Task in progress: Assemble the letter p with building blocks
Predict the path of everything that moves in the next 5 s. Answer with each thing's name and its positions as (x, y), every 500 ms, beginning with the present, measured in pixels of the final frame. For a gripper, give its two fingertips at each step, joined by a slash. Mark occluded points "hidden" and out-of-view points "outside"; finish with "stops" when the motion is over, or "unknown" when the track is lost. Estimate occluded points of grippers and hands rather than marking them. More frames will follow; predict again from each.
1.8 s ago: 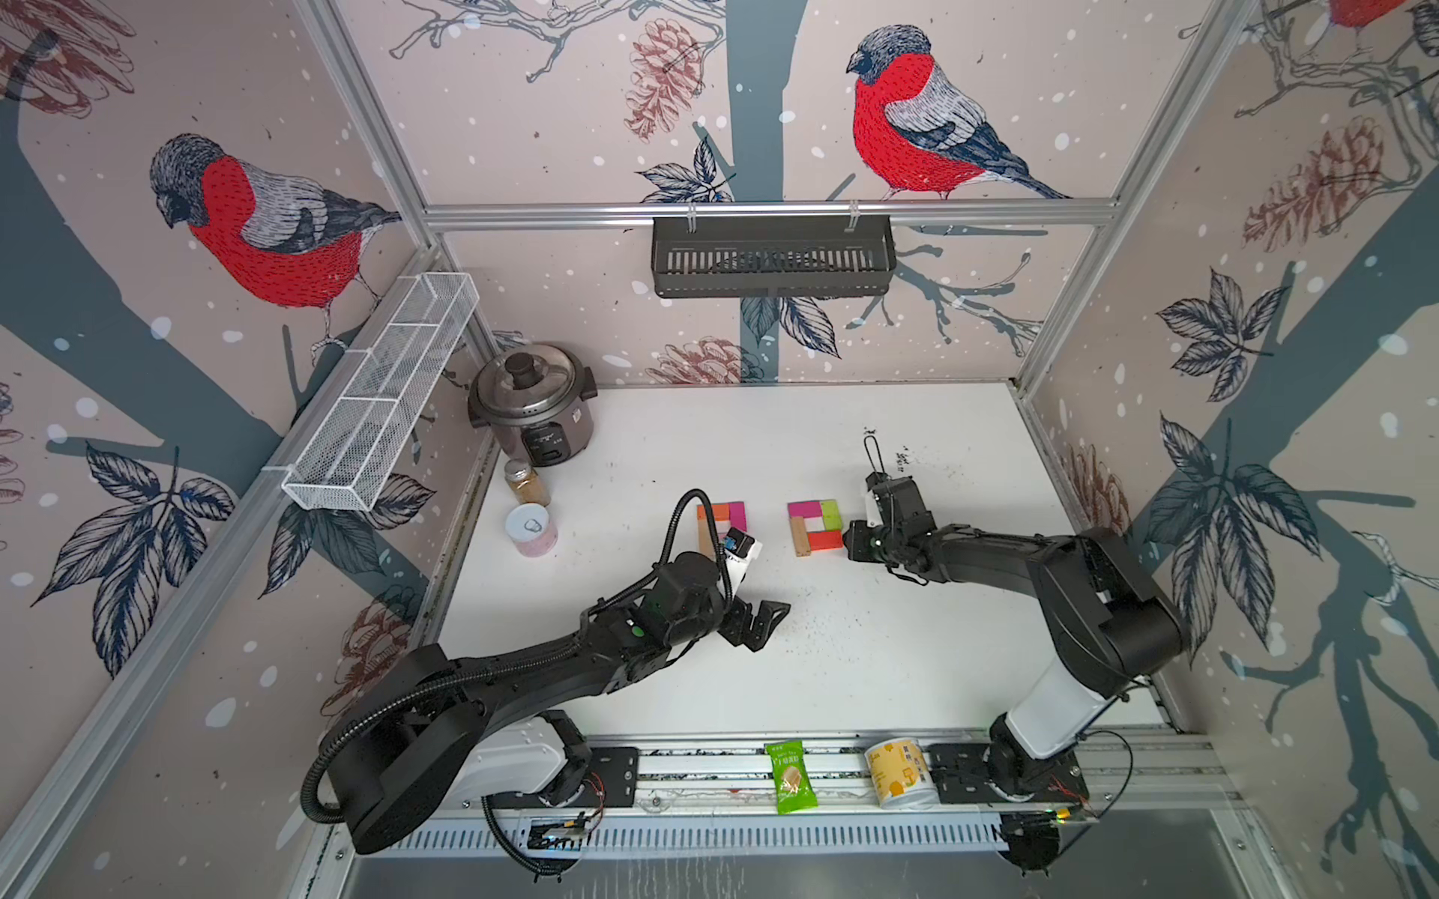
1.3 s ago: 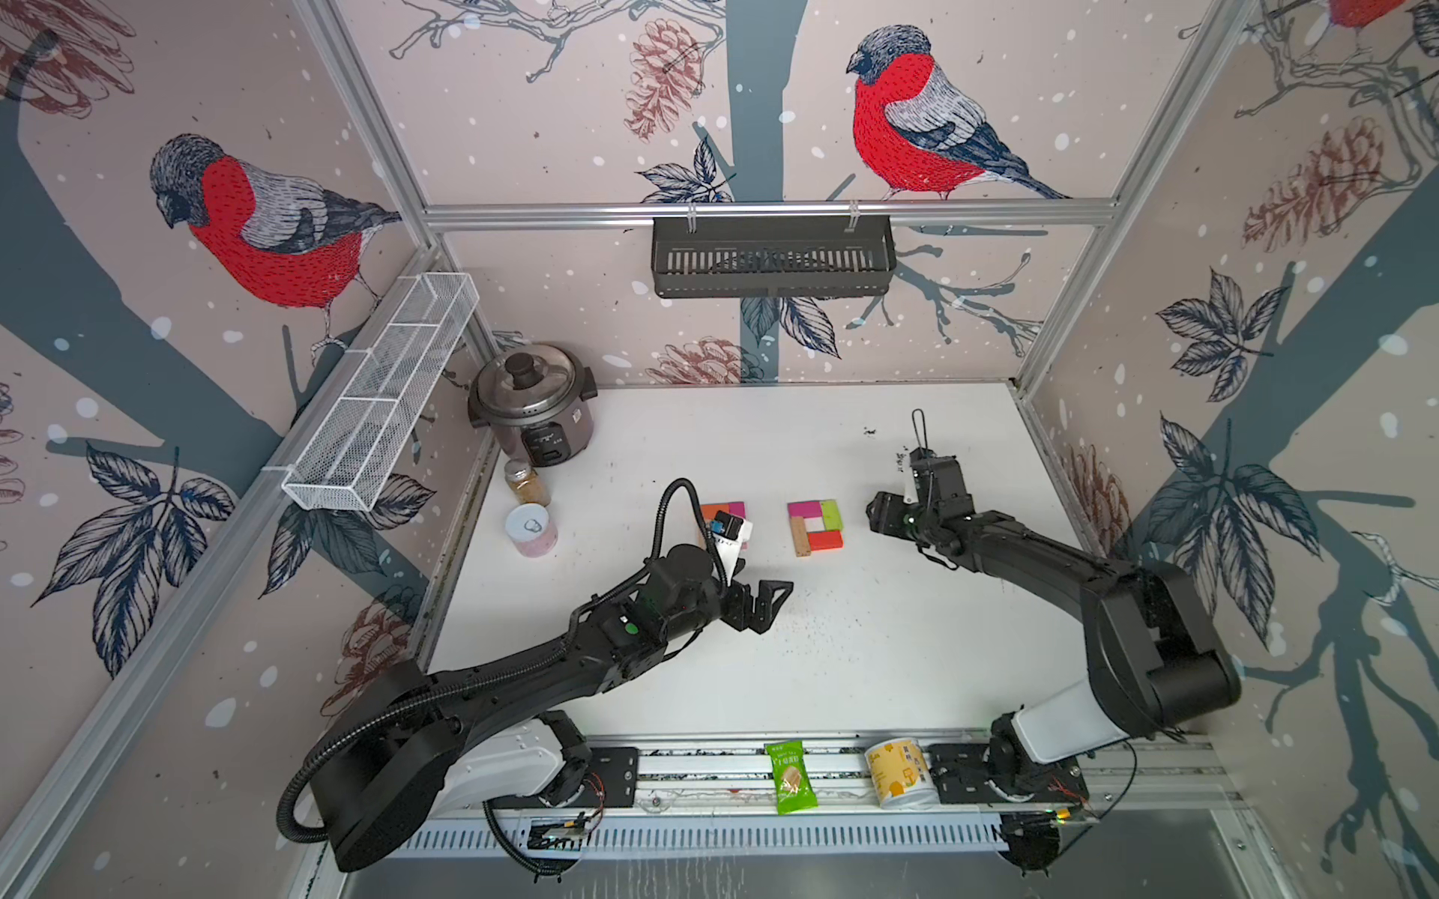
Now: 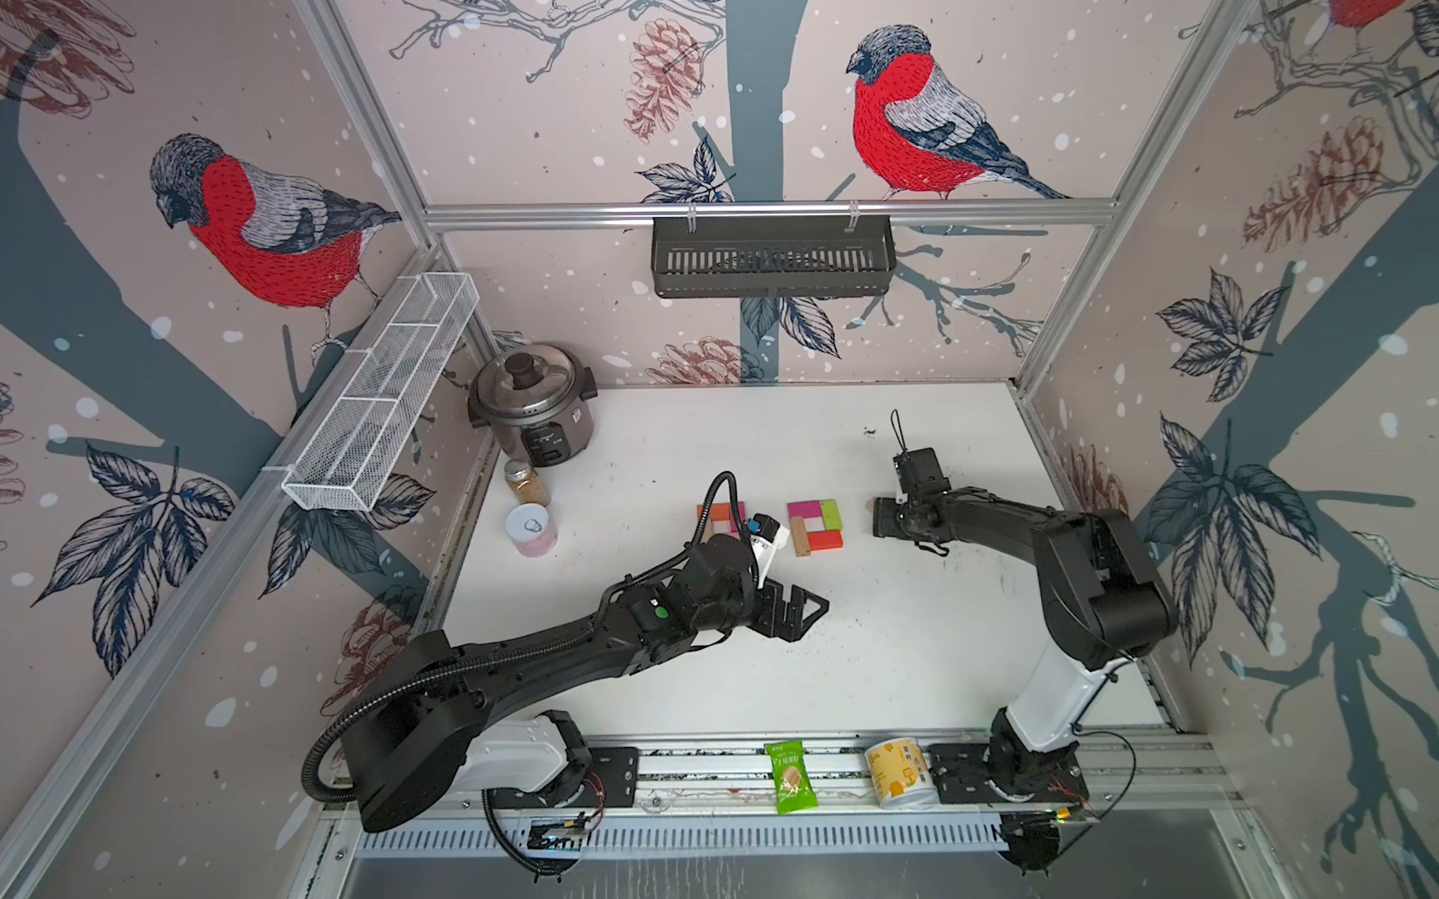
long plain wooden block: hidden (879, 519) (881, 521) (880, 520) (879, 519) hidden hidden hidden hidden (814, 587) (814, 587)
robot's left gripper: (785, 590)/(827, 606) (776, 587)/(819, 602) (765, 590)/(810, 603) (758, 590)/(802, 602) (755, 590)/(800, 601) (747, 584)/(794, 595) (728, 586)/(775, 593) (723, 591)/(771, 597) (721, 593)/(769, 598) (751, 609)/(787, 612) (790, 614)/(807, 612)
robot's right gripper: (874, 521)/(908, 525) (873, 523)/(893, 524) (880, 534)/(893, 534) (879, 543)/(895, 544) (875, 526)/(900, 529) (875, 512)/(888, 513) (828, 580)/(842, 579) (809, 588)/(822, 586) (800, 582)/(824, 579) (831, 565)/(852, 565) (828, 587)/(838, 586)

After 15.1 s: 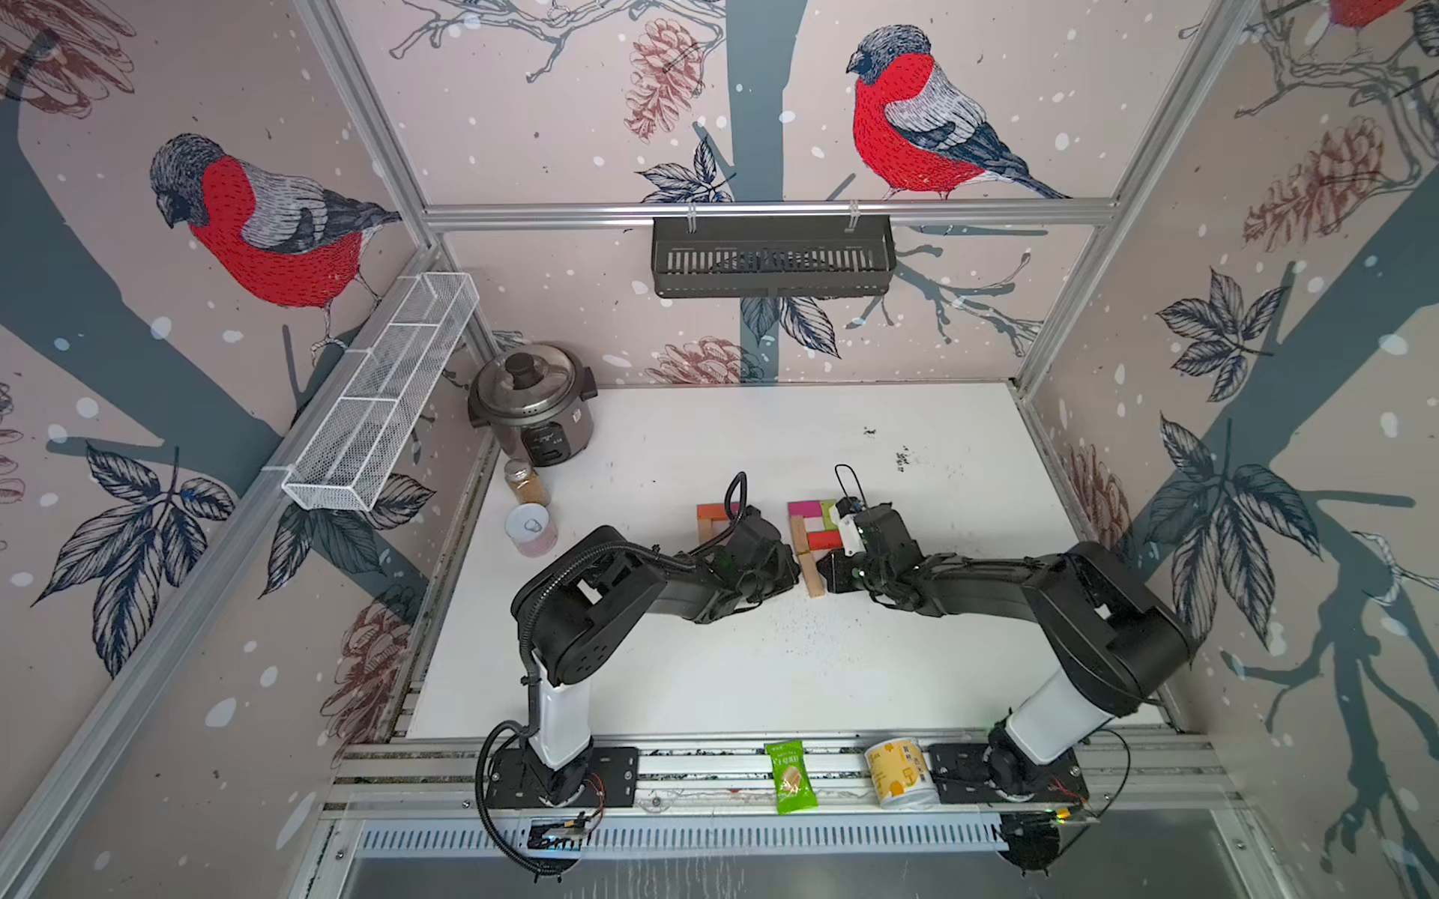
robot's left gripper: (796, 570)/(798, 570) (791, 574)/(792, 573) (777, 560)/(779, 560) (689, 559)/(741, 559) stops

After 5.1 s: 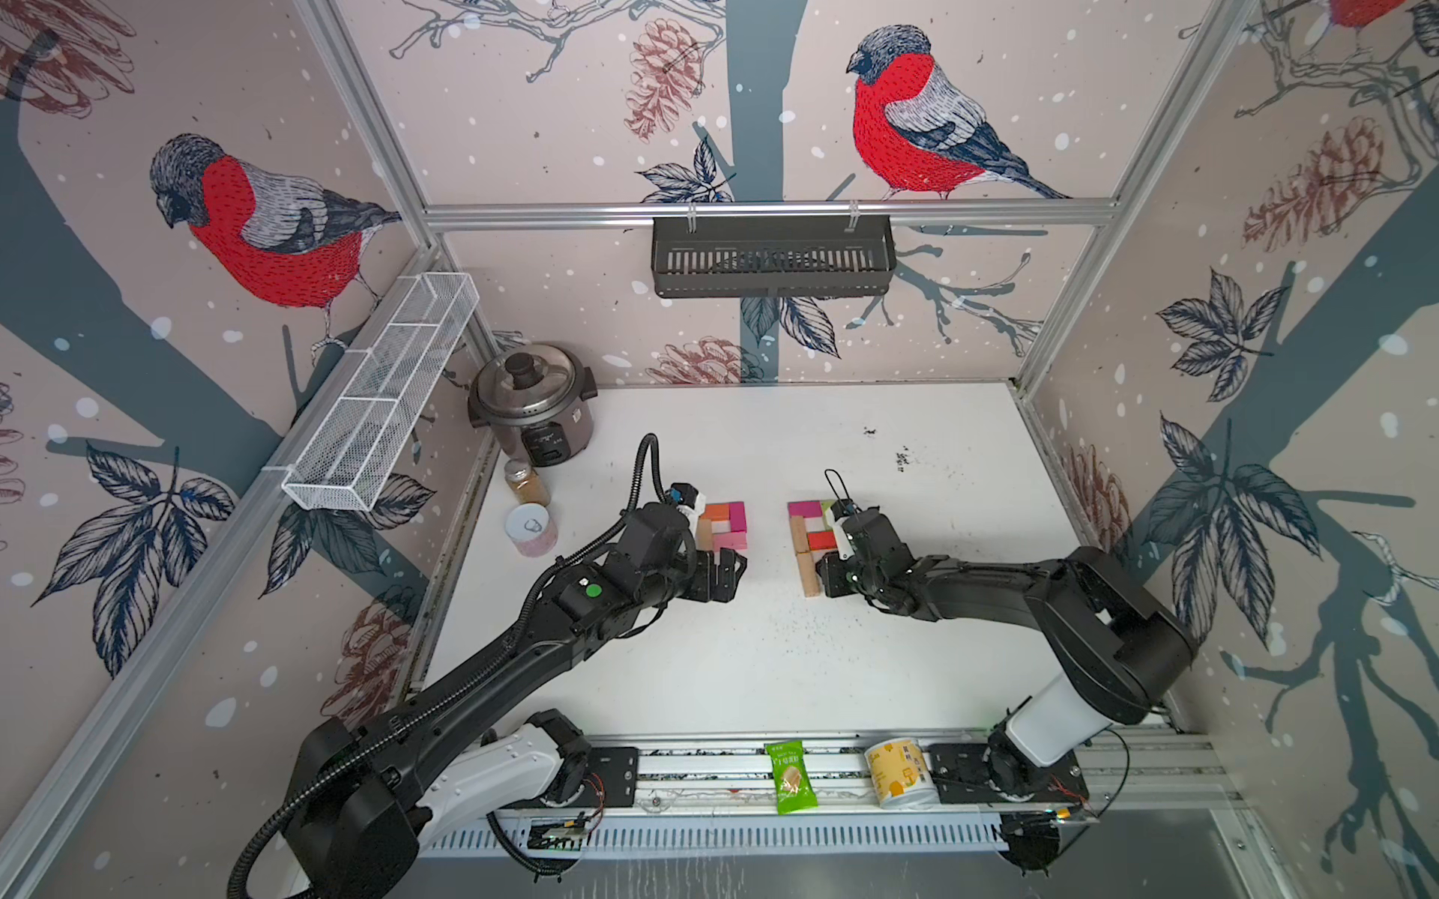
robot's left gripper: (691, 555)/(744, 562) (689, 558)/(742, 566) (689, 557)/(741, 564) (687, 557)/(740, 564) (687, 557)/(740, 564) (674, 544)/(726, 543) (561, 549)/(618, 523) (523, 538)/(578, 508) (537, 550)/(593, 530) (540, 518)/(595, 500) (530, 528)/(585, 511)
robot's right gripper: (818, 568)/(827, 567) (836, 583)/(847, 581) (824, 601)/(837, 598) (819, 598)/(833, 595) (824, 601)/(839, 599) (853, 502)/(898, 506) (941, 473)/(993, 493) (989, 501)/(1044, 530) (984, 516)/(1040, 542) (972, 499)/(1028, 519) (974, 500)/(1032, 520)

